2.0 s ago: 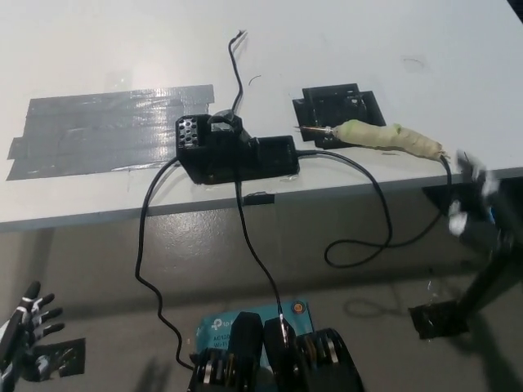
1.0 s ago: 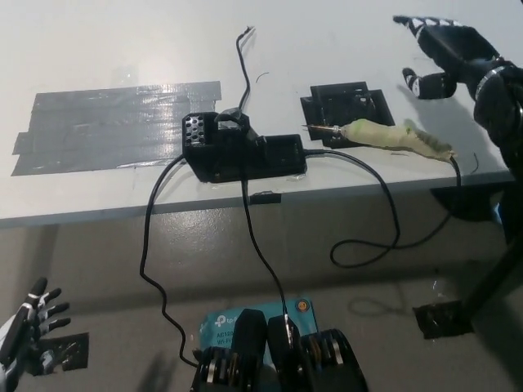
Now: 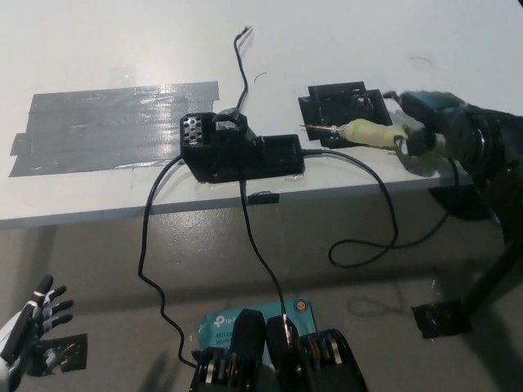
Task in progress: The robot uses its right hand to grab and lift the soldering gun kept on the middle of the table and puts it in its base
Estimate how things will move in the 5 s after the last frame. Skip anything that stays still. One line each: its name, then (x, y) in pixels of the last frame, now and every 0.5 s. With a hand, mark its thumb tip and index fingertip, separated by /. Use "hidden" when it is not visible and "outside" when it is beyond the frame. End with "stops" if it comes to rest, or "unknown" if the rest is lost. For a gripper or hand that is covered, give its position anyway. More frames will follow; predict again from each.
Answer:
soldering iron with yellow-green taped handle: (386, 137) (381, 139) (391, 144) (395, 141) (397, 143) (401, 144) (396, 136) (369, 82) (328, 68) (320, 85) (318, 114)
right robot hand: (397, 140)/(384, 96) (366, 159)/(360, 120) (370, 159)/(368, 123) (378, 152)/(378, 120) (382, 155)/(376, 122) (389, 155)/(382, 122) (387, 142)/(378, 110) (368, 100)/(336, 56) (322, 77)/(286, 45) (322, 97)/(282, 67) (321, 127)/(281, 100)
left robot hand: (51, 356)/(50, 277) (54, 354)/(53, 275) (55, 345)/(56, 266) (63, 336)/(65, 260) (71, 337)/(78, 262) (71, 341)/(83, 266) (69, 342)/(83, 268) (69, 343)/(83, 269) (69, 343)/(84, 270) stops

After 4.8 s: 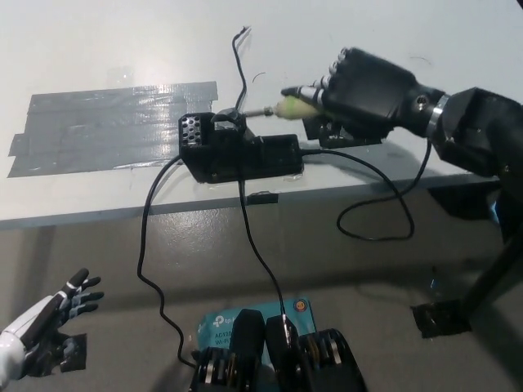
soldering iron with yellow-green taped handle: (318, 107) (319, 123) (324, 113) (326, 106) (321, 104) (316, 102) (314, 103) (318, 118) stops
right robot hand: (322, 121)/(281, 92) (320, 136)/(282, 111) (326, 126)/(287, 100) (328, 119)/(289, 92) (323, 117)/(285, 90) (319, 115)/(281, 89) (317, 116)/(279, 90) (317, 131)/(282, 102) stops
left robot hand: (69, 343)/(87, 270) (70, 342)/(89, 269) (72, 343)/(91, 271) (73, 344)/(93, 272) (76, 345)/(98, 275) (79, 346)/(102, 277) (82, 347)/(105, 276) (86, 350)/(109, 279) (87, 355)/(112, 285) stops

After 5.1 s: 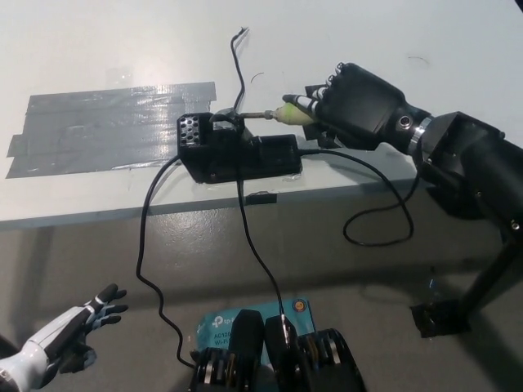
soldering iron with yellow-green taped handle: (317, 114) (314, 119) (312, 122) (303, 119) (292, 112) (287, 108) (270, 107) (266, 106) (273, 104) (281, 101) (281, 101)
right robot hand: (315, 128)/(283, 98) (313, 133)/(278, 104) (311, 136)/(275, 107) (305, 133)/(267, 106) (298, 126)/(256, 102) (294, 122)/(251, 101) (275, 123)/(229, 103) (271, 124)/(220, 102) (250, 143)/(195, 112) (243, 138)/(184, 101) (277, 185)/(234, 141)
left robot hand: (90, 357)/(116, 286) (91, 355)/(119, 283) (92, 354)/(121, 282) (91, 358)/(125, 282) (88, 359)/(130, 278) (90, 355)/(137, 276) (94, 355)/(147, 278) (97, 355)/(152, 280) (98, 356)/(154, 282) (95, 363)/(154, 287) (95, 376)/(152, 300)

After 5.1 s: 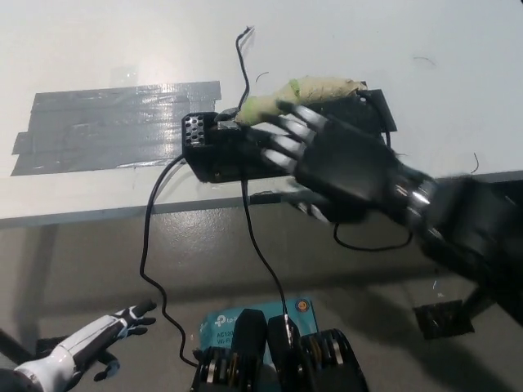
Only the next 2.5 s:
right robot hand: (284, 198)/(245, 151) (466, 288)/(458, 222) (486, 312)/(503, 269) (478, 259)/(491, 200) (470, 215)/(476, 177) (461, 210)/(466, 173)
left robot hand: (95, 379)/(151, 302) (86, 390)/(138, 312) (61, 385)/(94, 296) (51, 363)/(74, 272) (47, 343)/(65, 254) (37, 328)/(53, 236)

